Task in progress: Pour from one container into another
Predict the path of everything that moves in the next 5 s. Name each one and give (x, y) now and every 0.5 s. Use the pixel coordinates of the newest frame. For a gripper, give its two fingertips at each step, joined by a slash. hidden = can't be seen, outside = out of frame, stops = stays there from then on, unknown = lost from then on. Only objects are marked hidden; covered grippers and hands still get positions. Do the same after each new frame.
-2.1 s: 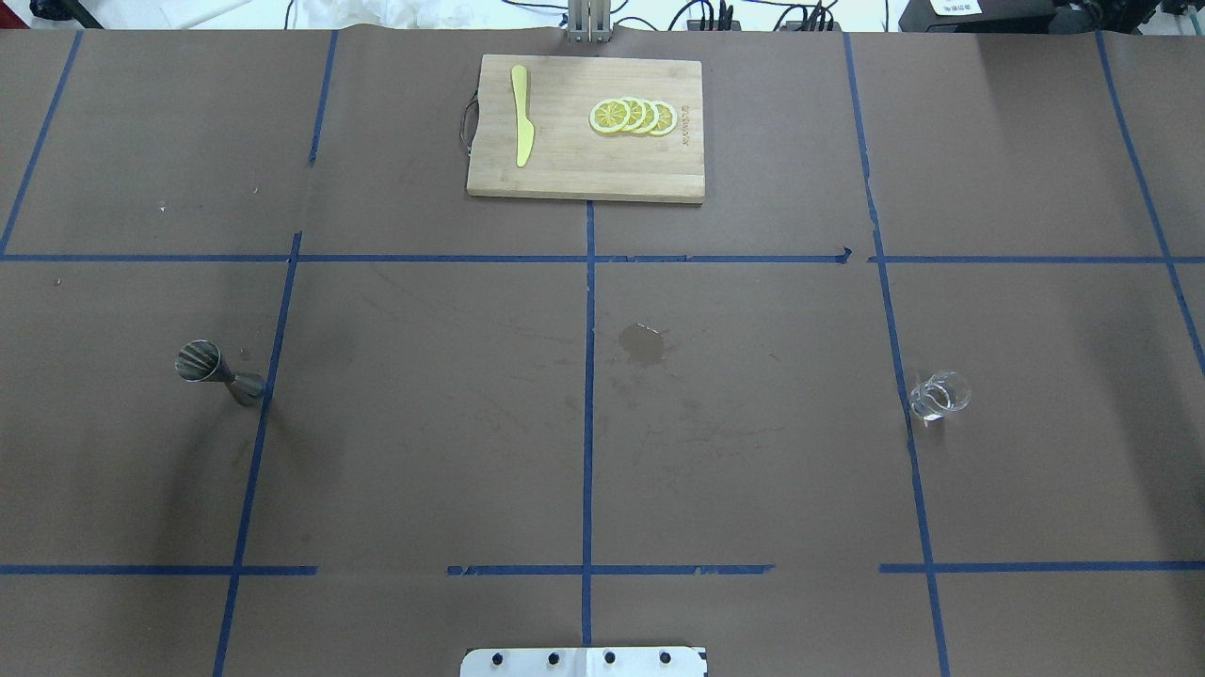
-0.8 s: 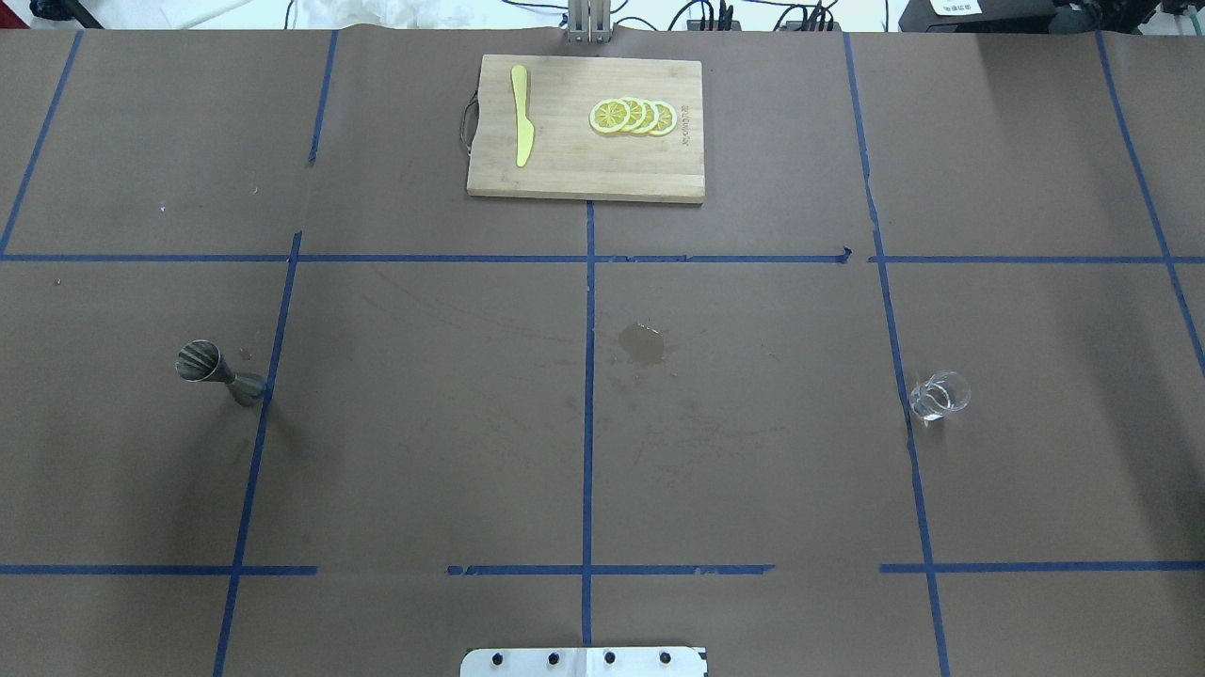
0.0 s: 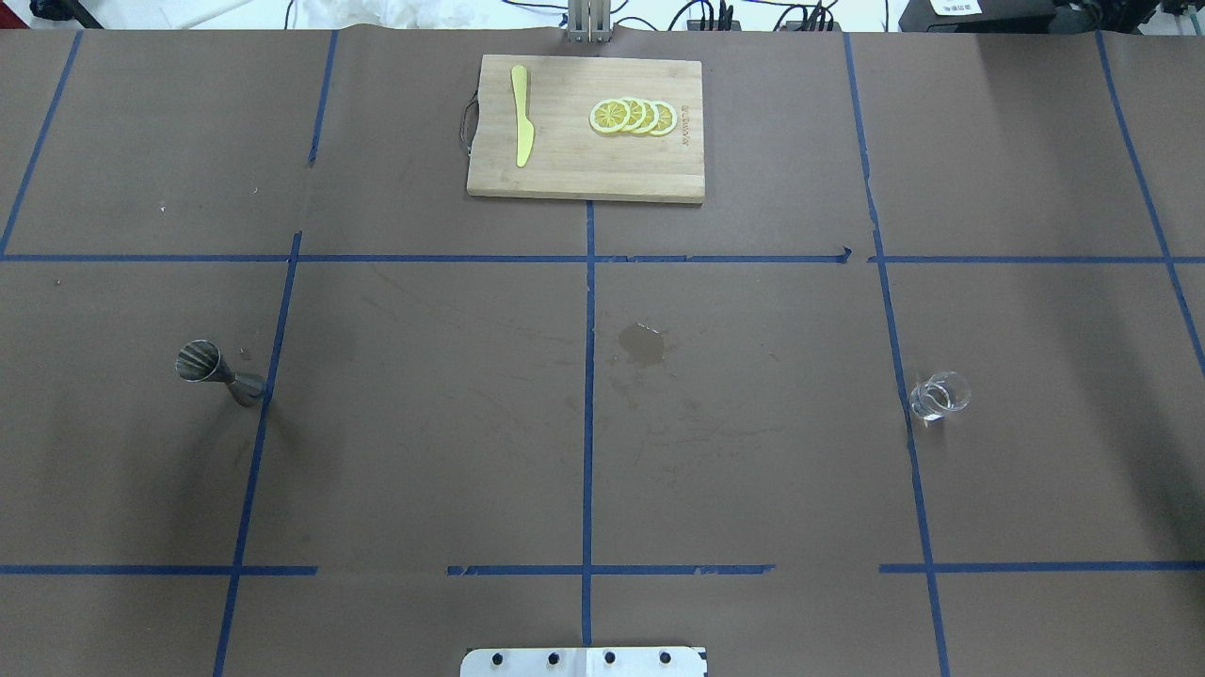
robot's left gripper: outside outside outside outside outside/(0, 145) outside outside outside/(80, 232) (49, 270)/(129, 290) (110, 319)/(186, 338) (150, 345)/(221, 363)

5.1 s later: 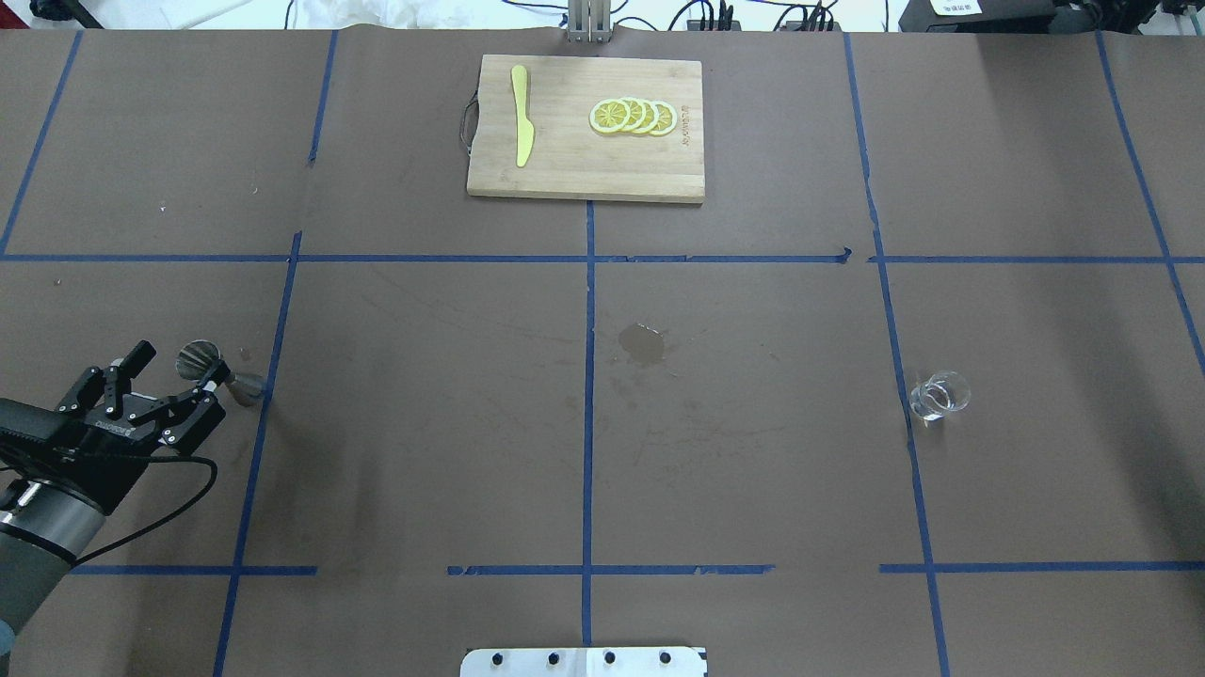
robot's left gripper: (153, 346)/(224, 364) (175, 354)/(244, 371) (193, 359)/(260, 376) (199, 363)/(267, 381) (203, 363)/(264, 380) (210, 362)/(260, 376) (214, 365)/(263, 380) (213, 365)/(262, 379) (216, 362)/(257, 374) (229, 363)/(244, 367) (232, 357)/(247, 364)

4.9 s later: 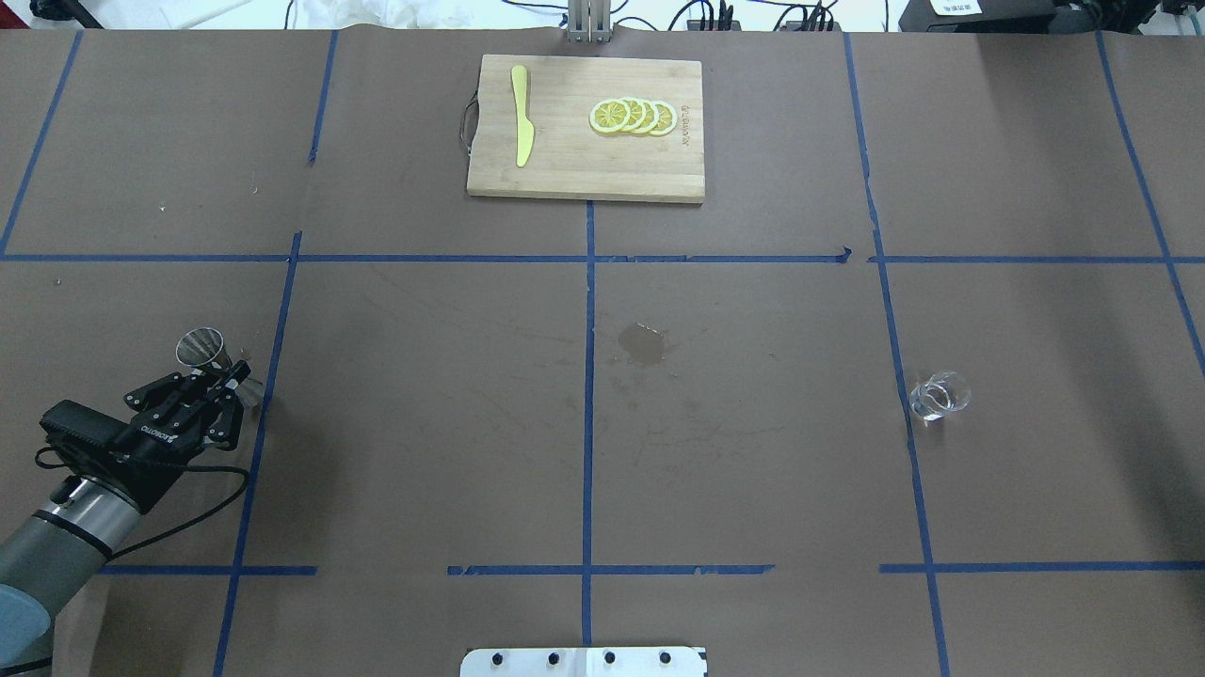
steel double-cone jigger: (220, 365) (225, 348) (229, 301) (328, 265) (465, 237) (545, 244) (577, 249) stops
robot's left gripper: (231, 359)/(247, 365) (240, 343)/(254, 353) (249, 298)/(259, 312) (346, 266)/(350, 283) (478, 243)/(481, 260) (559, 248)/(562, 266) (588, 253)/(591, 271) stops
robot's right gripper: outside outside outside outside outside outside outside (1136, 231)/outside (1031, 297)/(1106, 295) (989, 330)/(1063, 330) (947, 354)/(1022, 354)

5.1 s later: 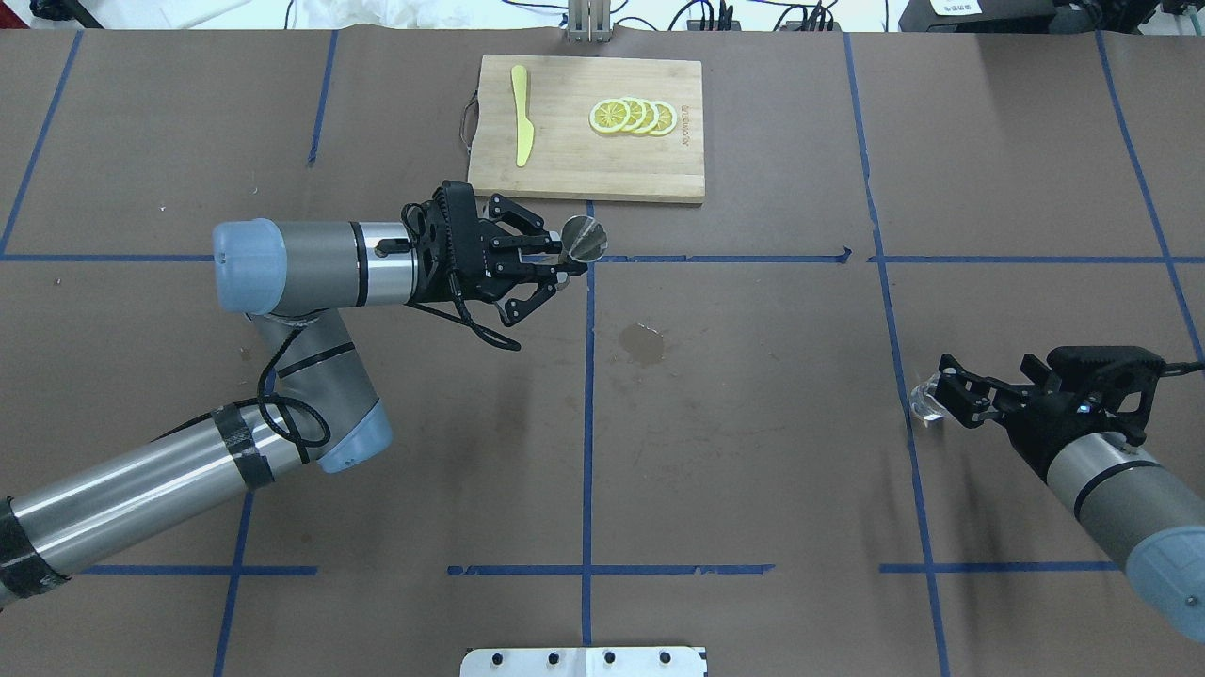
small clear glass cup: (940, 397) (940, 397) (940, 397) (940, 397) (940, 397) (940, 397) (940, 397) (938, 396) (931, 381) (908, 341) (877, 286)
robot's right gripper: (945, 355)/(1021, 356) (917, 365)/(992, 363) (911, 370)/(985, 368) (903, 373)/(976, 372) (901, 376)/(971, 375) (908, 374)/(959, 373) (908, 375)/(956, 374) (912, 373)/(950, 373) (902, 364)/(941, 362) (900, 320)/(942, 314) (850, 272)/(892, 261)

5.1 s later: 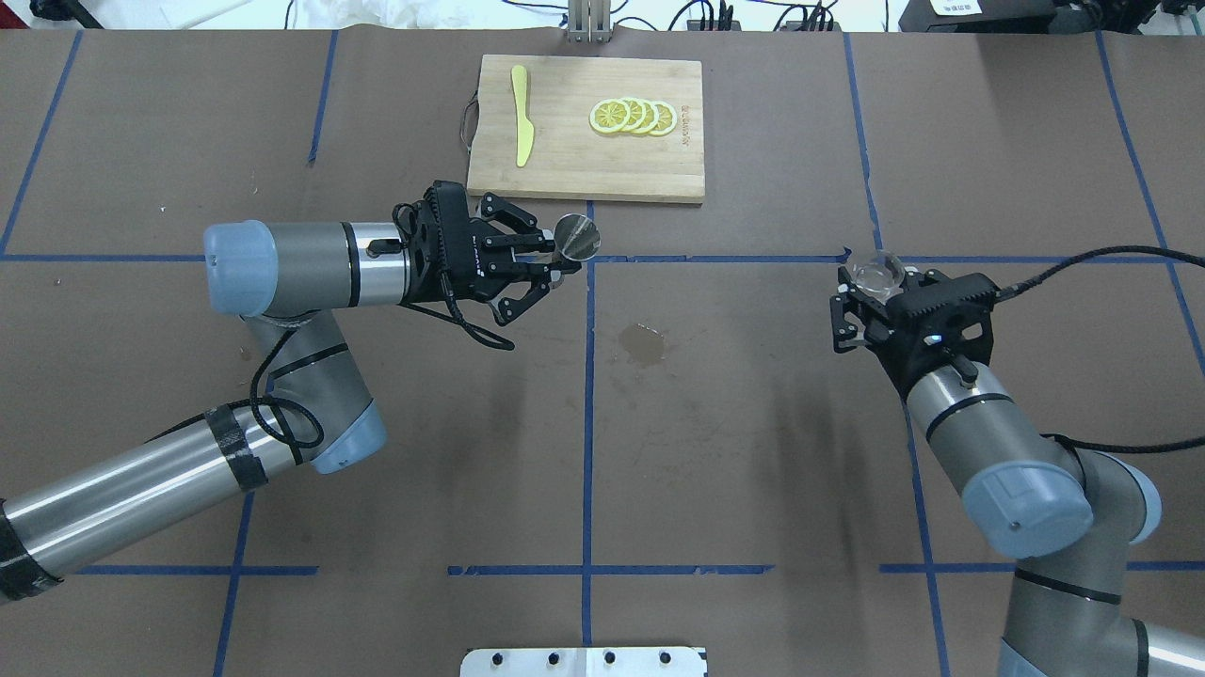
small clear glass cup: (874, 280) (787, 227) (717, 190) (686, 189) (655, 188) (635, 190) (624, 194) (618, 200) stops
robot's right gripper: (842, 265)/(884, 254) (730, 200)/(774, 187) (700, 178)/(746, 165) (674, 173)/(721, 158) (637, 187)/(683, 167) (613, 186)/(656, 164) (613, 190)/(653, 164) (613, 196)/(649, 166) stops

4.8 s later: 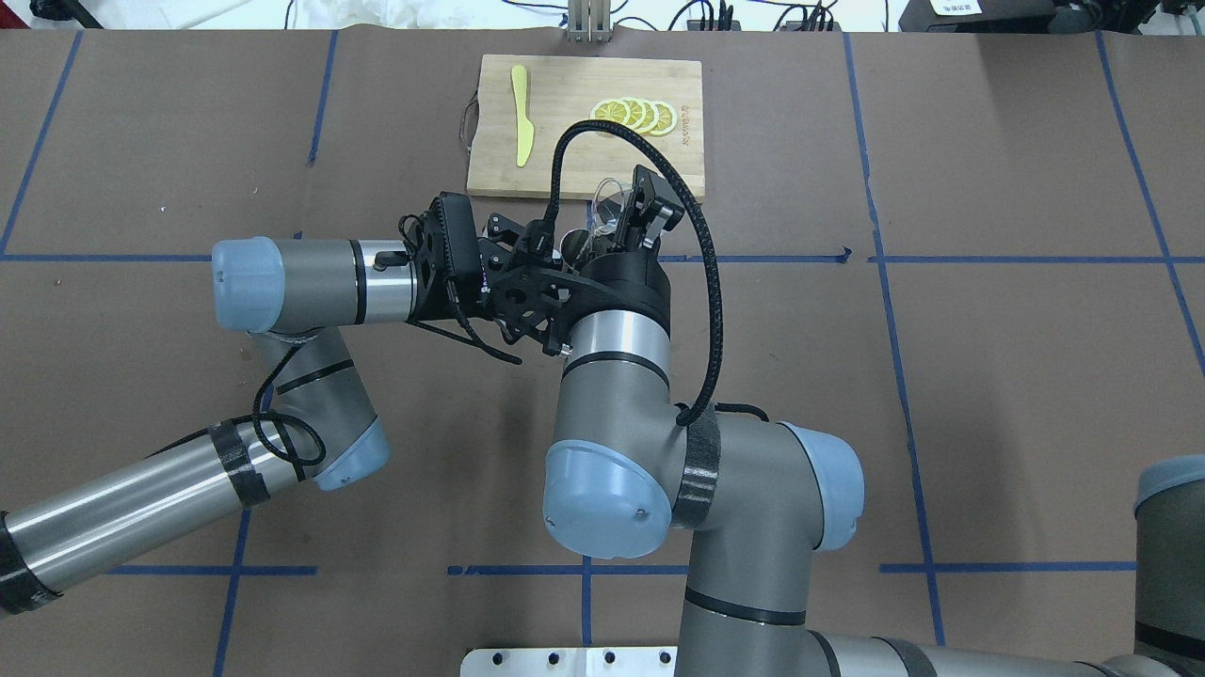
robot's right gripper: (618, 199)/(643, 163) (620, 195)/(642, 157) (622, 193)/(642, 154) (622, 193)/(641, 154) (624, 191)/(641, 152) (625, 188)/(640, 147) (623, 188)/(638, 148) (617, 189)/(630, 148) (608, 182)/(622, 140) (607, 173)/(626, 130) (605, 180)/(638, 142)

